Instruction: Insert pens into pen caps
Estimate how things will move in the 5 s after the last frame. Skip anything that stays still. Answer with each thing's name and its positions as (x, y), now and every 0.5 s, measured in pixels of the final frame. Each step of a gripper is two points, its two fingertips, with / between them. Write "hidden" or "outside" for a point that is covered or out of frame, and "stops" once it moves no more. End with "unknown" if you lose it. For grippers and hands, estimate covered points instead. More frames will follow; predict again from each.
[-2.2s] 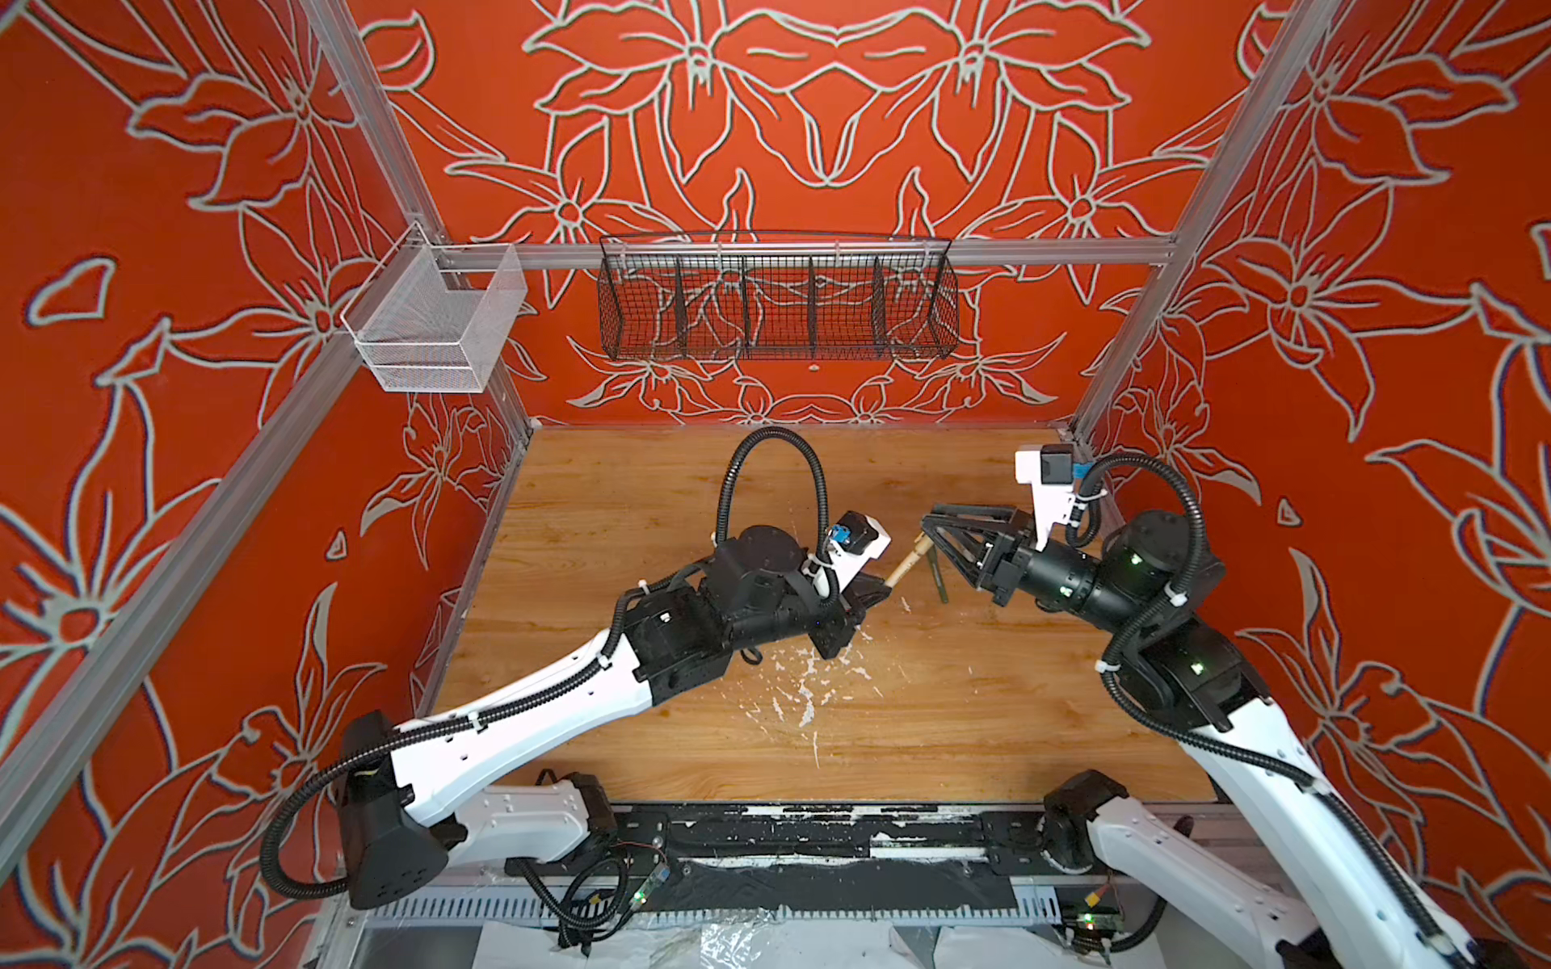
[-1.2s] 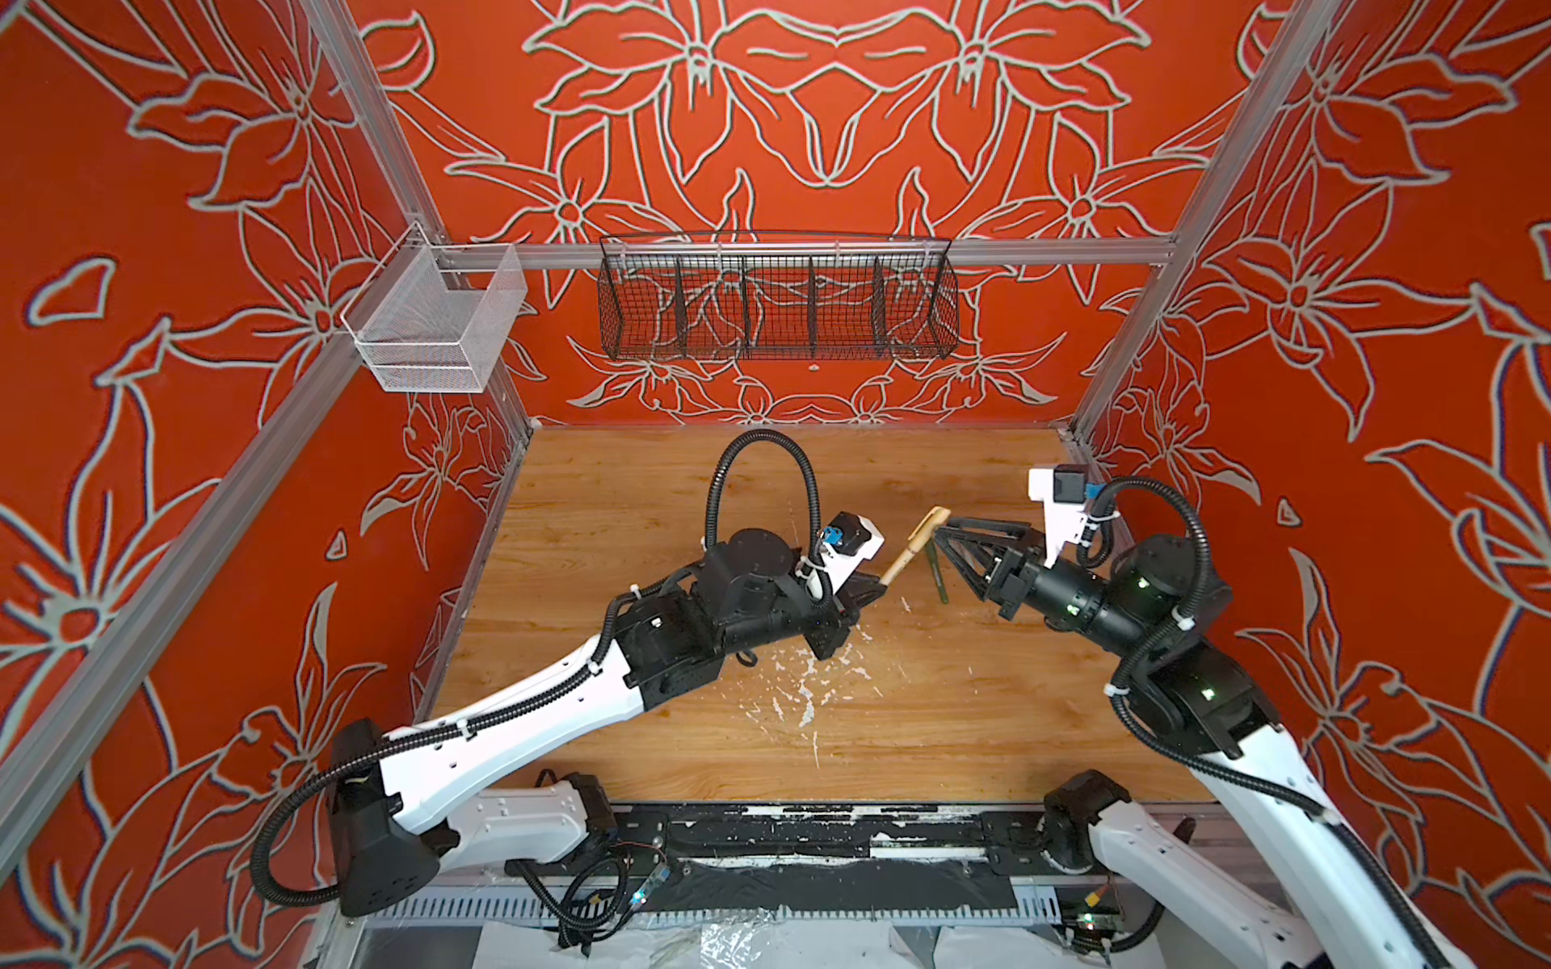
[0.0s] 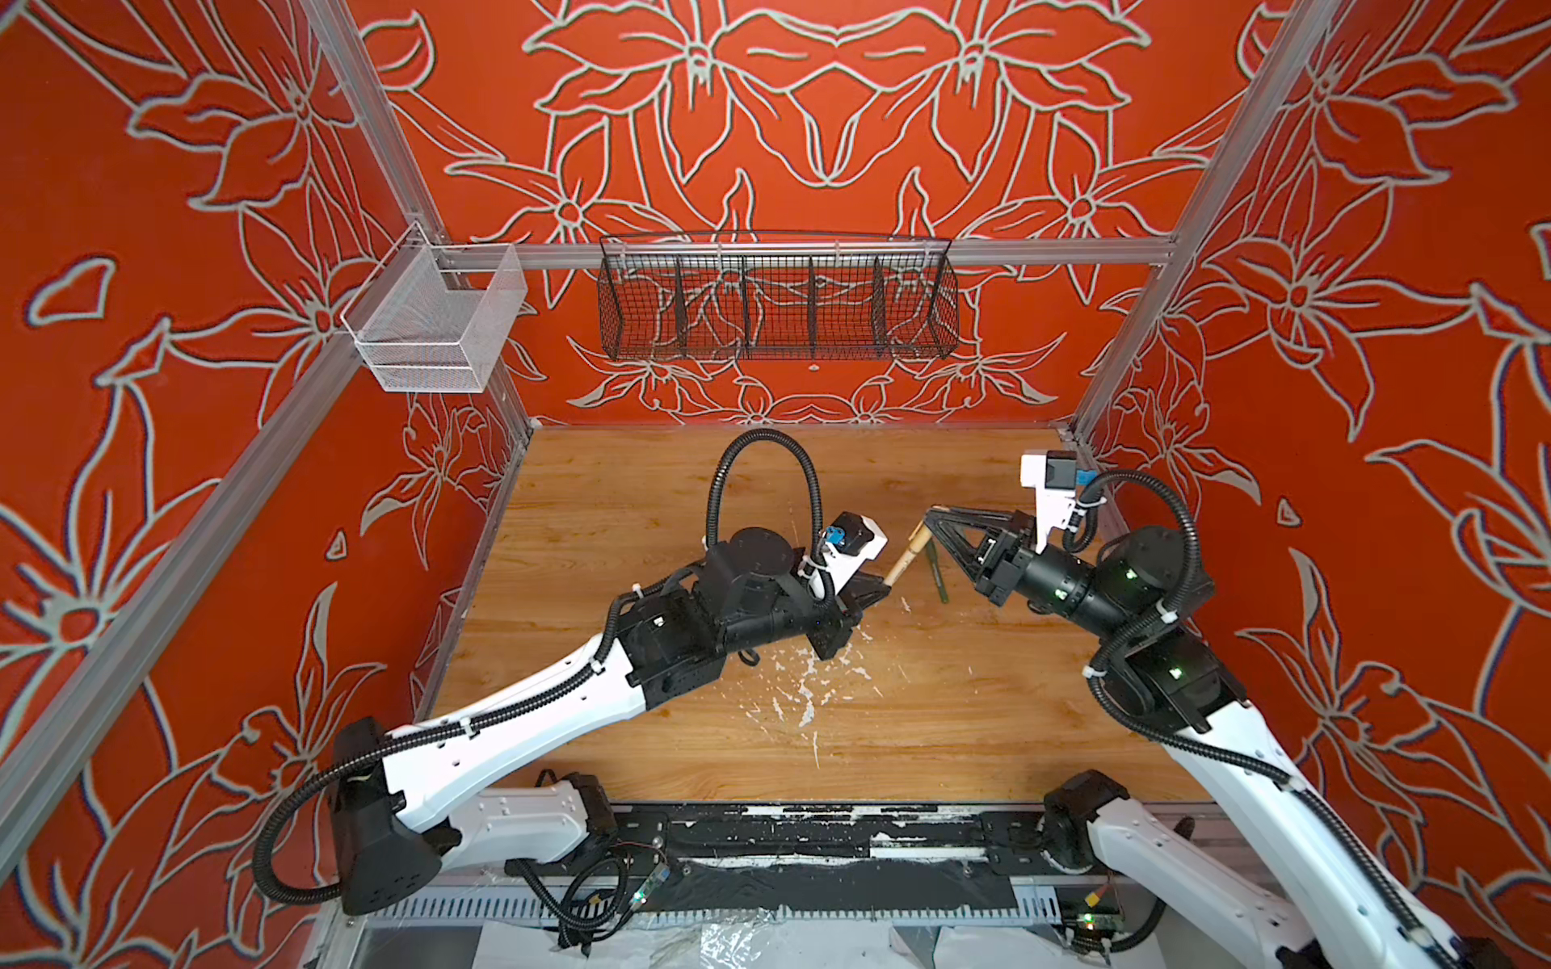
tan capped pen: (909, 552) (916, 548) (924, 544) (906, 604) (917, 586) (931, 554) (934, 552) (935, 550) (947, 548) (951, 554) (953, 560)
left gripper: (889, 591)/(880, 581) (900, 584)/(892, 575) (911, 578)/(904, 568) (915, 515)/(910, 505) (912, 549)/(888, 535) (916, 603)/(875, 583) (934, 591)/(906, 563) (935, 585)/(921, 569) (949, 576)/(939, 566) (952, 582)/(941, 571) (953, 588)/(941, 576)
right gripper: (926, 521)/(933, 509) (931, 516)/(940, 504) (937, 512)/(946, 500) (904, 561)/(912, 550) (921, 539)/(929, 528) (940, 507)/(950, 495) (941, 509)/(950, 499) (944, 509)/(952, 499) (957, 503)/(966, 491) (962, 512)/(972, 501) (966, 519)/(976, 510)

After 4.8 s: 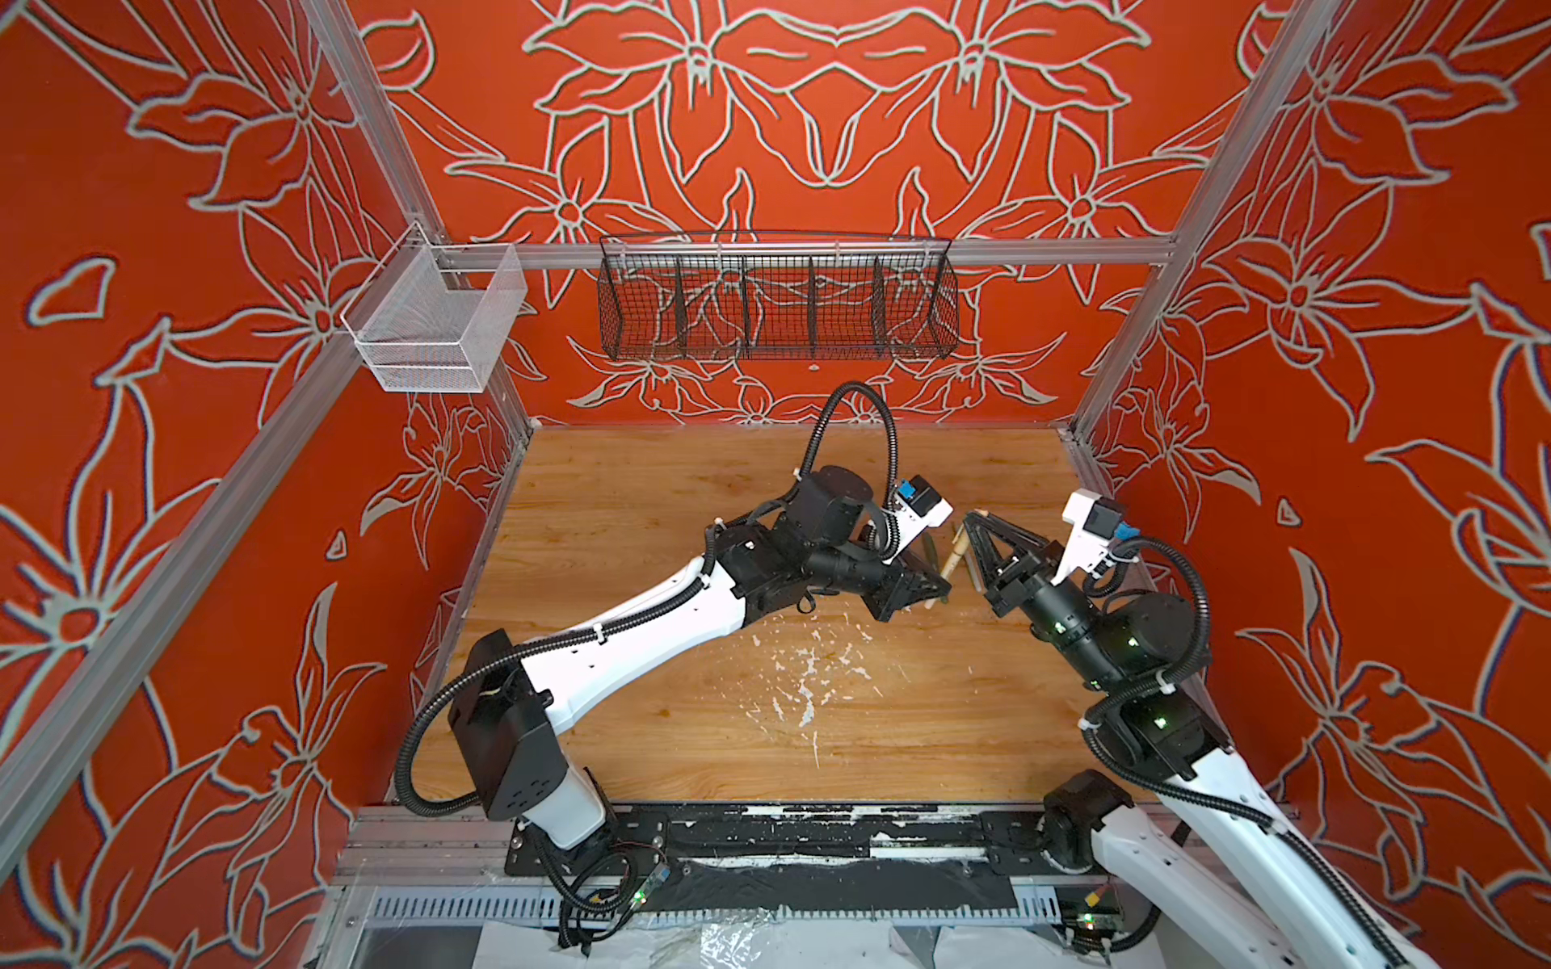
tan capped pen: (952, 560) (955, 560) (916, 557) (906, 573) (895, 588) (882, 600) stops
left gripper: (952, 589)/(940, 577) (955, 586)/(943, 574) (935, 531)/(921, 516) (836, 571)/(824, 544) (736, 612)/(728, 572) (705, 625)/(698, 582) (705, 625)/(700, 584) (700, 619)/(693, 578) (673, 593)/(666, 560) (665, 611)/(660, 579) (662, 606)/(657, 572)
right gripper: (965, 521)/(974, 511) (969, 516)/(979, 506) (928, 506)/(938, 497) (907, 531)/(919, 526) (887, 556)/(901, 555) (868, 571)/(885, 571) (867, 567)/(884, 567) (869, 560)/(887, 557) (942, 565)/(945, 530) (981, 620)/(986, 582) (969, 608)/(974, 572)

